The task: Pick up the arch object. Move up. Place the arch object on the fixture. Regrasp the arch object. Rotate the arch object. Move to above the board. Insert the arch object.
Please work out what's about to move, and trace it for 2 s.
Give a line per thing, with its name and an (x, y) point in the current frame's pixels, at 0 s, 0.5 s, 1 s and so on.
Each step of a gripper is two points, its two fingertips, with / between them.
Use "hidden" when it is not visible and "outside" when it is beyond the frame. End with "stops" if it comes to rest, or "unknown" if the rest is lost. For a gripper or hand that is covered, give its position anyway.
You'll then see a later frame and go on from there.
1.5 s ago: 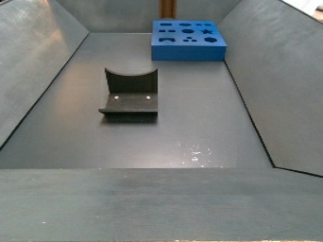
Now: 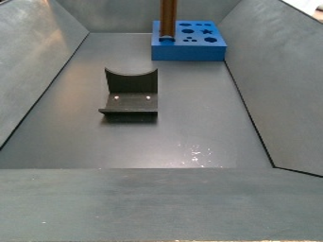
brown arch-shaped peg: (168, 16) (167, 17) (167, 18) (168, 21) (168, 24)
gripper: outside outside outside/(174, 0) (161, 3)/(174, 4) (161, 7)/(174, 8)

